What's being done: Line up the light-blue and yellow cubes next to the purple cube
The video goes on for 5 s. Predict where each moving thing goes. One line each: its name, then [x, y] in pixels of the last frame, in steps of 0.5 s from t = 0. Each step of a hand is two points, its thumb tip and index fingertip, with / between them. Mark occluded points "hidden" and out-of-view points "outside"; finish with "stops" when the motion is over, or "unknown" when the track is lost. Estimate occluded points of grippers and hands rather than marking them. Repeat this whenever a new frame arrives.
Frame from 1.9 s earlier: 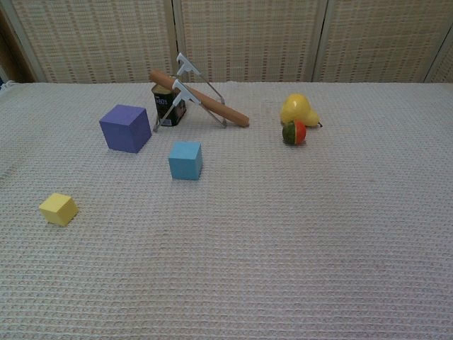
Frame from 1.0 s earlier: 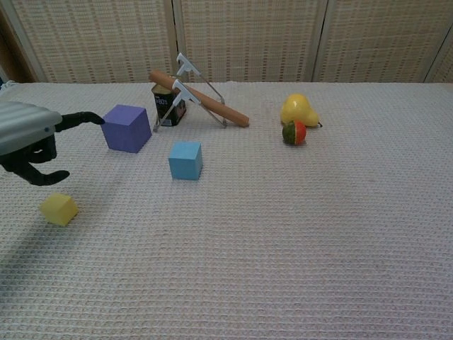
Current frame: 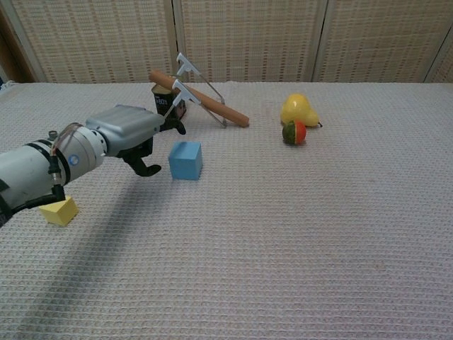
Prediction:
light-blue cube: [185, 160] [185, 160] [184, 157] [124, 147] [104, 146] stops
robot hand: [161, 167]/[184, 134] [169, 167]/[188, 140] [170, 161]/[183, 139] [108, 153]/[122, 130] [88, 151]/[101, 129] [90, 154]/[102, 132] [89, 154]/[106, 132] [87, 150]/[102, 129] [79, 160]/[91, 153] [76, 167]/[94, 159] [74, 166]/[94, 157]

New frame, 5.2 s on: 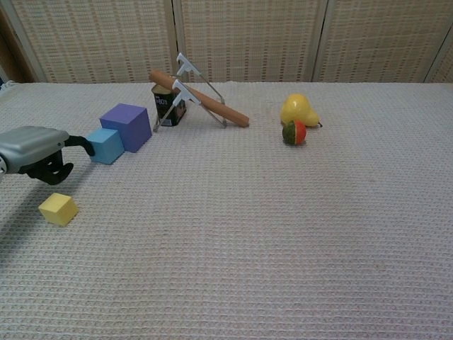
yellow cube: [59, 209] [59, 209] [59, 209] [59, 209] [59, 209] [59, 209] [59, 209] [61, 207] [74, 180] [90, 163] [93, 160]
robot hand: [72, 164]/[93, 155] [72, 162]/[91, 154] [79, 163]/[97, 155] [84, 164]/[101, 158] [87, 166]/[104, 161] [63, 187]/[84, 165] [41, 212]/[69, 180] [47, 212]/[63, 190] [63, 183]/[74, 166] [80, 166]/[89, 150] [83, 164]/[93, 147]

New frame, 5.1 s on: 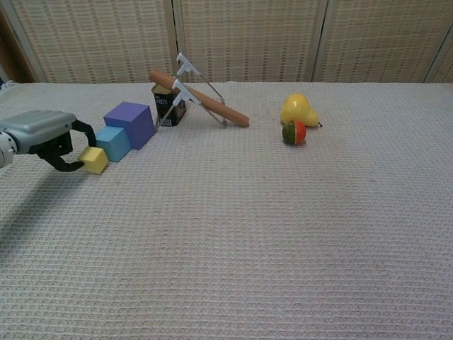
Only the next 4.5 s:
robot hand: [84, 164]/[93, 147] [83, 164]/[94, 149] [81, 164]/[94, 148] [74, 170]/[88, 154] [66, 183]/[84, 173] [62, 181]/[85, 172] [66, 179]/[89, 170] [71, 177]/[91, 171] [68, 179]/[90, 170] [25, 180]/[50, 162]

